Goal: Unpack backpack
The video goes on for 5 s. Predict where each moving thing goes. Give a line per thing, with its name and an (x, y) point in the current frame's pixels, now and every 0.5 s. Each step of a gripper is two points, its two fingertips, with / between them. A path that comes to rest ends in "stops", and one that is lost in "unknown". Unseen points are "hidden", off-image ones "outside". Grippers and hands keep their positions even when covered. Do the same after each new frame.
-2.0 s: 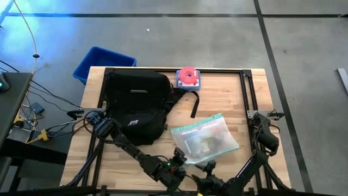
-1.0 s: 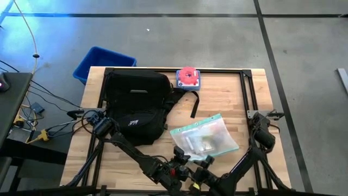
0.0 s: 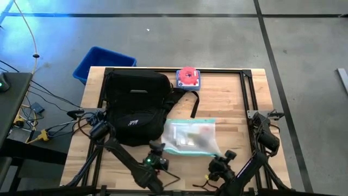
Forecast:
black and white card box: (186, 142) (184, 144) (187, 148) (187, 148) (186, 147) (186, 147) (186, 147) (186, 147) (186, 147) (186, 153) (186, 157)
robot's left gripper: (164, 143)/(164, 143) (160, 150)/(160, 150) (167, 164)/(167, 168) (176, 155)/(175, 160) (180, 151)/(180, 151) (182, 152)/(182, 152) (180, 151)/(180, 151) (180, 150)/(180, 150) (179, 150)/(179, 150) (178, 150)/(178, 150) (173, 155)/(173, 155)
robot's right gripper: (216, 155)/(216, 155) (226, 152)/(226, 152) (226, 158)/(228, 154) (210, 177)/(213, 166) (196, 181)/(197, 170) (187, 160)/(188, 150) (188, 157)/(189, 147) (188, 168)/(190, 157) (187, 172)/(188, 160) (192, 174)/(192, 163) (186, 173)/(189, 160)

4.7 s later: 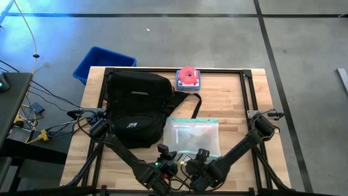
black and white card box: (186, 157) (186, 157) (185, 156) hidden hidden hidden (209, 85) stops
robot's left gripper: (176, 152)/(176, 152) (171, 154)/(171, 154) (171, 154)/(171, 154) (171, 153)/(171, 153) (170, 154)/(170, 154) (170, 154)/(170, 154) (172, 153)/(172, 153) (173, 159)/(173, 160) (177, 148)/(178, 150) stops
robot's right gripper: (191, 172)/(194, 160) (185, 169)/(191, 154) (187, 170)/(191, 157) (196, 179)/(197, 167) (195, 145)/(198, 134) (207, 100)/(215, 96) (206, 88)/(216, 84) (200, 131)/(204, 121) (192, 184)/(191, 172) (191, 154)/(193, 143) (191, 153)/(192, 145)

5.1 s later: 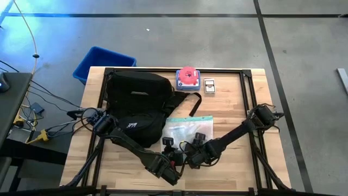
slim blue and white package: (178, 136) (179, 137) (181, 138) (181, 138) (184, 148) (188, 158) (198, 141) (207, 124) (208, 101) (209, 84) (208, 84)
robot's right gripper: (191, 152)/(192, 145) (193, 155)/(194, 152) (192, 164)/(192, 158) (189, 163)/(190, 148) (191, 160)/(193, 151) (198, 169)/(199, 161) (217, 177)/(218, 167) (216, 127)/(222, 121) (209, 93)/(216, 91) (208, 87)/(216, 86) (200, 116)/(205, 109)

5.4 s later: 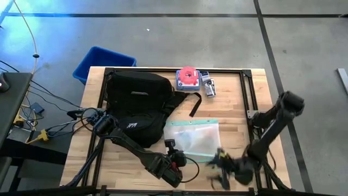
clear zipper pouch with teal trim: (192, 142) (196, 142) (192, 144) (191, 143) (191, 143) (191, 145) (192, 147) (192, 146) (193, 148) (197, 150) (195, 151)
small plastic bag of parts: (184, 137) (187, 138) (184, 139) (183, 138) hidden hidden (221, 88) (223, 89) stops
robot's left gripper: (183, 151)/(183, 151) (186, 153)/(186, 153) (184, 157)/(184, 157) (183, 156)/(183, 156) (182, 154)/(182, 154) (180, 158)/(180, 158) (180, 158)/(180, 158) (181, 158)/(181, 158) (184, 164)/(184, 164) (187, 166)/(187, 166) (186, 163)/(186, 163)
robot's right gripper: (205, 177)/(205, 165) (188, 172)/(189, 162) (185, 156)/(186, 147) (191, 160)/(191, 160) (207, 169)/(207, 169) (207, 106)/(207, 106) (222, 83)/(222, 83) (216, 90)/(221, 86) (204, 169)/(203, 161) (196, 188)/(195, 180) (192, 168)/(191, 157)

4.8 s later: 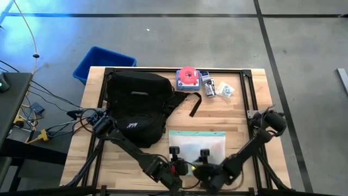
clear zipper pouch with teal trim: (197, 152) (192, 149) (192, 149) (192, 149) (192, 149) (192, 149) (193, 148) (193, 148) (194, 147) (193, 146) (190, 145)
robot's left gripper: (187, 163)/(187, 163) (185, 162)/(185, 162) (183, 160)/(183, 160) (181, 156)/(181, 156) (178, 156)/(178, 156) (177, 158)/(177, 158) (178, 156)/(178, 156) (186, 151)/(186, 151) (183, 158)/(183, 158) (186, 163)/(186, 163) (186, 163)/(186, 163)
robot's right gripper: (192, 170)/(192, 162) (193, 162)/(192, 149) (192, 162)/(191, 152) (198, 178)/(197, 172) (211, 145)/(212, 140) (214, 105)/(218, 101) (206, 117)/(213, 107) (205, 194)/(202, 177) (202, 165)/(206, 155) (208, 154)/(212, 145) (202, 159)/(204, 146)

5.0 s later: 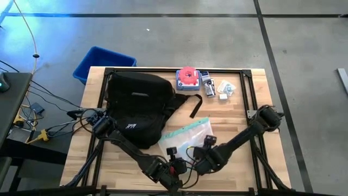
robot's right gripper: (202, 159)/(204, 146) (201, 177)/(201, 162) (206, 155)/(210, 142) (204, 165)/(205, 152) (198, 158)/(200, 146) (199, 158)/(201, 146) (202, 158)/(203, 150) (209, 171)/(209, 165) (209, 111)/(211, 107) (217, 103)/(222, 97) (216, 102)/(221, 94)

